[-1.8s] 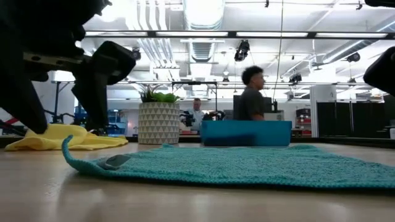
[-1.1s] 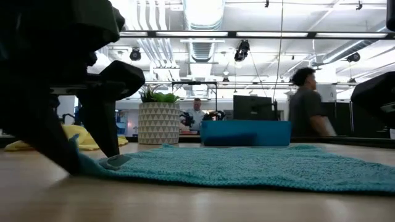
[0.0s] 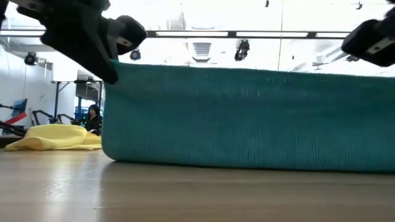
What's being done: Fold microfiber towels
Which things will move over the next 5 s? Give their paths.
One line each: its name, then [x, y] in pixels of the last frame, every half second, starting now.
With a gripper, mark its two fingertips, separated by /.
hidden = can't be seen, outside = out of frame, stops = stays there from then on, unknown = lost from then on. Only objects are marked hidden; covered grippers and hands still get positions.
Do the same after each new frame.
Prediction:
teal microfiber towel: [253, 120] [254, 129] [251, 140] [250, 142] [250, 146] [249, 149] [246, 152] [237, 153] [228, 154] [222, 154] [222, 154]
robot's left gripper: [118, 80]/[118, 80] [154, 93]/[154, 93] [153, 112]/[153, 112] [164, 116]/[164, 116] [171, 124]/[170, 125] [165, 125]/[164, 126] [174, 133]/[172, 133] [142, 153]/[141, 152] [146, 121]/[146, 120] [114, 82]/[114, 82] [54, 35]/[54, 35]
robot's right gripper: outside [355, 88]/[355, 88] [329, 108]/[329, 108] [331, 127]/[331, 127] [314, 128]/[314, 129] [306, 116]/[310, 121] [291, 96]/[293, 105] [294, 147]/[296, 149] [269, 111]/[269, 112] outside/[228, 5] [131, 80]/[143, 94]

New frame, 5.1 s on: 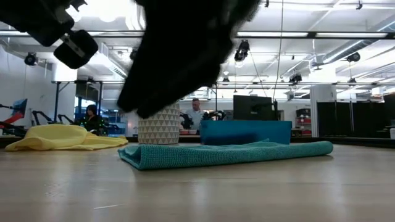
teal microfiber towel: [222, 154] [222, 154] [206, 150] [167, 132] [181, 120] [191, 116] [200, 113] [219, 116] [251, 130] [264, 144] [266, 146]
robot's left gripper: [55, 24]/[55, 24] [44, 10]/[44, 10] [29, 11]/[29, 11] [71, 28]/[71, 28] [153, 118]/[153, 118] [181, 167]/[181, 167] [172, 169]/[172, 169] [163, 170]/[163, 170] [188, 118]/[188, 118] [205, 101]/[205, 101] [210, 108]/[210, 108]
robot's right gripper: [128, 102]/[143, 109] [152, 166]/[162, 157] [157, 132]/[157, 132] [171, 72]/[171, 72] [201, 50]/[201, 50] outside [233, 29]/[233, 29] [261, 46]/[261, 46] [291, 60]/[291, 60] [287, 105]/[287, 105] [281, 113]/[281, 113]

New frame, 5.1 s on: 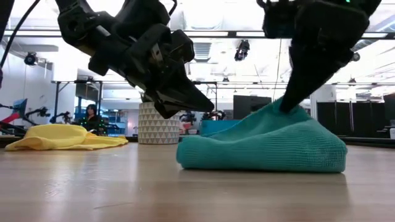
teal microfiber towel: [267, 145] [263, 146] [258, 147] [242, 148] [223, 147] [221, 148] [224, 149] [223, 149] [222, 149] stops
robot's left gripper: [210, 108]/[210, 108] [212, 108]/[212, 108] [213, 108]/[213, 108] [206, 152]/[206, 152] [185, 124]/[185, 124] [182, 144]/[182, 144] [173, 158]/[173, 158] [168, 160]/[168, 160] [181, 136]/[181, 136] [185, 118]/[185, 118] [165, 171]/[165, 171]
robot's right gripper: [282, 110]/[282, 110] [267, 123]/[267, 123] [251, 113]/[255, 113] [263, 64]/[269, 73] [256, 82]/[266, 97] [253, 125]/[275, 149] [254, 135]/[276, 156] [249, 130]/[263, 145] [250, 119]/[264, 135] [279, 116]/[294, 128] [277, 132]/[292, 143]

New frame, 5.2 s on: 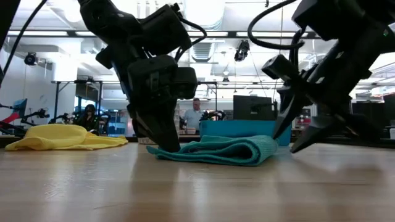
teal microfiber towel: [219, 151] [218, 150] [219, 150] [221, 151] [222, 151] [223, 147] [238, 119] [232, 94] [219, 71] [212, 52] [214, 40]
robot's left gripper: [159, 184]/[159, 184] [156, 189]/[156, 189] [160, 187]/[160, 187] [164, 185]/[164, 185] [168, 183]/[168, 183] [174, 171]/[174, 171] [198, 63]/[198, 63] [206, 33]/[206, 24] [217, 33]/[213, 2] [203, 53]/[192, 25] [184, 60]/[184, 59]
robot's right gripper: [273, 138]/[289, 150] [260, 137]/[282, 155] [260, 139]/[280, 158] [262, 145]/[279, 159] [267, 150]/[277, 158] [258, 128]/[260, 130] [240, 78]/[241, 79] [228, 32]/[229, 34] [219, 13]/[219, 15] outside outside/[213, 0]

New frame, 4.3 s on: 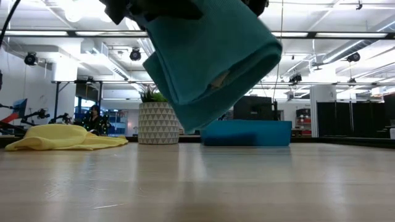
teal microfiber towel: [211, 57] [213, 45] [215, 33] [217, 22] [226, 40] [237, 19] hidden hidden hidden hidden [246, 10]
robot's left gripper: [211, 51]/[200, 17] [189, 53]/[187, 50] [183, 49]/[183, 49] [215, 23]/[215, 23] [233, 50]/[233, 50] [238, 12]/[238, 12] outside outside outside outside outside

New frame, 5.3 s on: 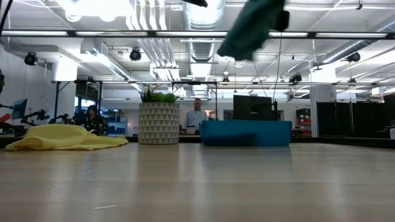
teal microfiber towel: [253, 26] [289, 48] [222, 72] [208, 95] [207, 113] [210, 107] [217, 74] [239, 116] [230, 112] [228, 118] [227, 121]
robot's left gripper: [203, 5]/[207, 6] [197, 12]/[203, 11] [173, 3]/outside [165, 5]/[169, 5] [168, 9]/[172, 9] [169, 12]/[172, 11] [171, 15]/[174, 15] [174, 12]/[176, 12] stops
robot's right gripper: [254, 5]/[254, 5] [287, 33]/[287, 33] [226, 57]/[226, 57] [206, 99]/[206, 99] [210, 106]/[210, 106] [211, 104]/[211, 104] [224, 63]/[224, 63] [243, 103]/[243, 103] [232, 105]/[232, 105] [232, 119]/[232, 119] [227, 128]/[227, 128]

